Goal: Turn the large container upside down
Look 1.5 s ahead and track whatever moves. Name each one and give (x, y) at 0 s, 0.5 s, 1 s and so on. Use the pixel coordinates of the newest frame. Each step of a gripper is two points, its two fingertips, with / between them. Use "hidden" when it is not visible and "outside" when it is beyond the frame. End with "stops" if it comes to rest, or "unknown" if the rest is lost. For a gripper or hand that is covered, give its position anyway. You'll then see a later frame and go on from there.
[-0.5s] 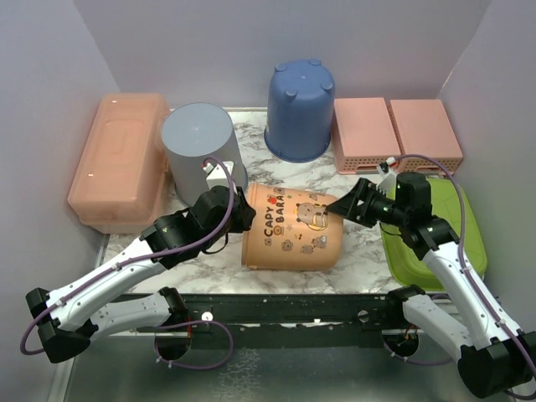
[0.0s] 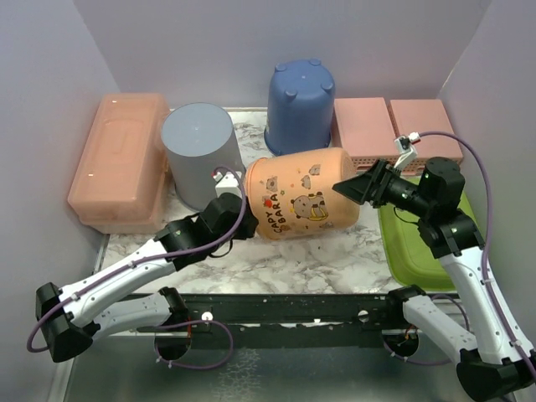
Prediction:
orange capybara bucket: (301, 193) (296, 190) (277, 179) (277, 178)
robot's left gripper: (253, 221)/(258, 221) (274, 225)/(275, 225) (257, 226)/(271, 225) (237, 188)/(268, 185)
robot's right gripper: (334, 186)/(344, 187) (306, 189)/(316, 189) (292, 181)/(308, 181) (332, 170)/(362, 176)

